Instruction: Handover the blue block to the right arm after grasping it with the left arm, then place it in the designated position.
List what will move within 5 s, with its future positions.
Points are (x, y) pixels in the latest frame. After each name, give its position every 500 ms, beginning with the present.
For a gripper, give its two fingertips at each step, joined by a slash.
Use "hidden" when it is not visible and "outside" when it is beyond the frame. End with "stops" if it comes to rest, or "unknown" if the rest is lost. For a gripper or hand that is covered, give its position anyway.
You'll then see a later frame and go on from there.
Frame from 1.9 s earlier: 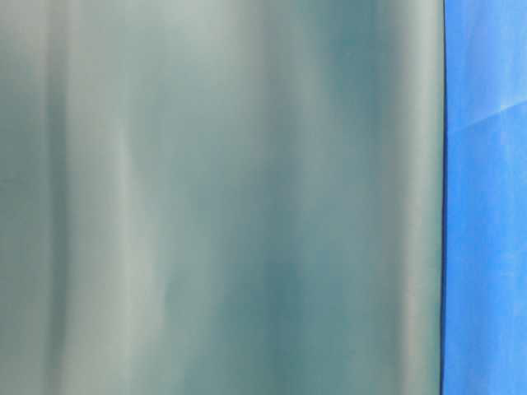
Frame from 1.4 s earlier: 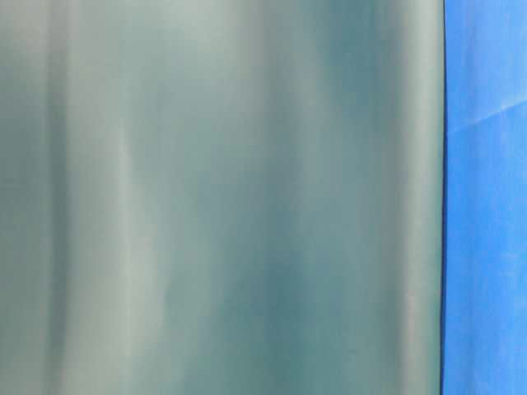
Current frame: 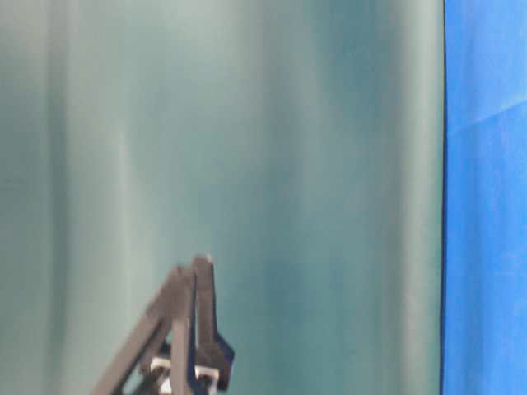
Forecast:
left gripper: (184, 268)/(203, 258) (257, 255)/(267, 243) (330, 241)/(330, 228) (388, 230)/(381, 215) (387, 229)/(380, 215) (387, 228)/(380, 213) (392, 225)/(385, 211) (395, 223)/(389, 209) outside outside outside

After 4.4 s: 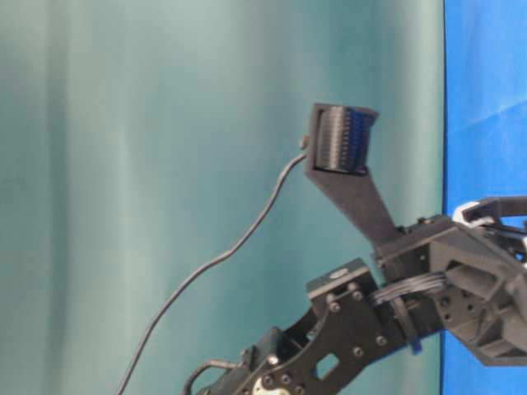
blue block: hidden hidden hidden hidden (391, 239) (271, 258) (260, 260) (258, 257) (247, 257) (207, 264) (205, 285)
left gripper: outside outside outside outside (440, 245)/(431, 237) (313, 265)/(306, 255) (301, 267)/(293, 258) (298, 264)/(291, 254) (287, 262)/(281, 251) (241, 257)/(242, 248) (228, 267)/(238, 259)

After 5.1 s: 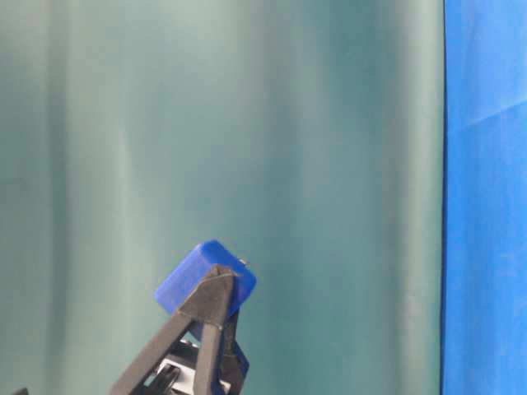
blue block: (206, 290) (204, 290) (202, 291) (199, 291) (196, 292) (193, 292) (187, 294) stops
left gripper: (226, 270)/(239, 262) (224, 270)/(236, 262) (222, 270)/(234, 262) (219, 271)/(232, 263) (215, 272)/(228, 263) (212, 272)/(225, 263) (205, 274)/(218, 264) stops
right gripper: outside outside outside outside outside outside outside outside outside (144, 87)/(239, 59) (141, 214)/(238, 186)

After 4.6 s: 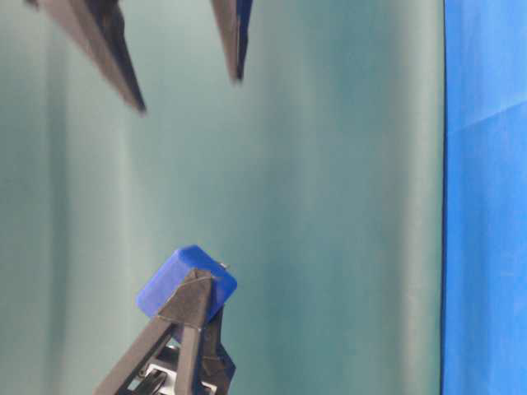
blue block: (187, 294) (187, 294) (183, 294) (183, 293) (185, 293) (188, 291) (180, 276) (160, 172) (152, 125) (154, 118) (158, 117)
right gripper: (142, 112)/(238, 81) (141, 234)/(238, 206) (138, 323)/(237, 296) (144, 323)/(238, 296) (149, 322)/(239, 296) (152, 319)/(242, 294) (148, 305)/(235, 277) (133, 209)/(217, 179) (119, 152)/(204, 132) (120, 126)/(188, 124) (138, 114)/(173, 125)

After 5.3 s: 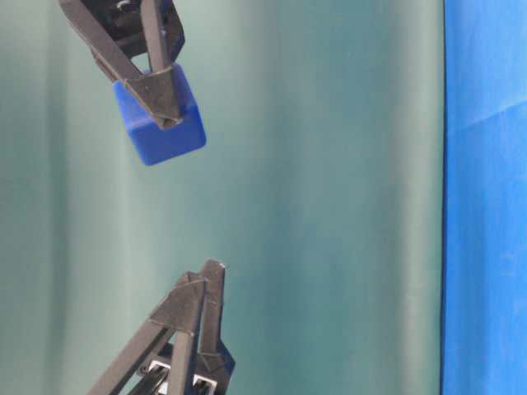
blue block: (160, 114) (163, 113) (167, 112) (207, 94) (232, 54) (236, 46) (293, 71) (414, 131) (524, 188) hidden hidden
right gripper: (148, 114)/(169, 126) (151, 112)/(173, 125) (154, 111)/(178, 124) (182, 92)/(226, 102) (201, 55)/(257, 54) (203, 48)/(261, 44) (257, 75)/(326, 68) (382, 132)/(436, 121) (501, 187)/(525, 172) (512, 201)/(525, 181) (523, 215)/(525, 190)

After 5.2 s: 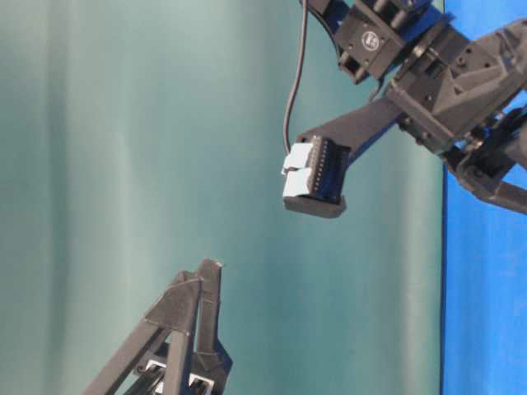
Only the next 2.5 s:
right gripper: (525, 221)/(525, 193) (525, 221)/(525, 197) (429, 206)/(469, 201) (254, 126)/(267, 110) (215, 112)/(216, 92) (213, 120)/(207, 96)

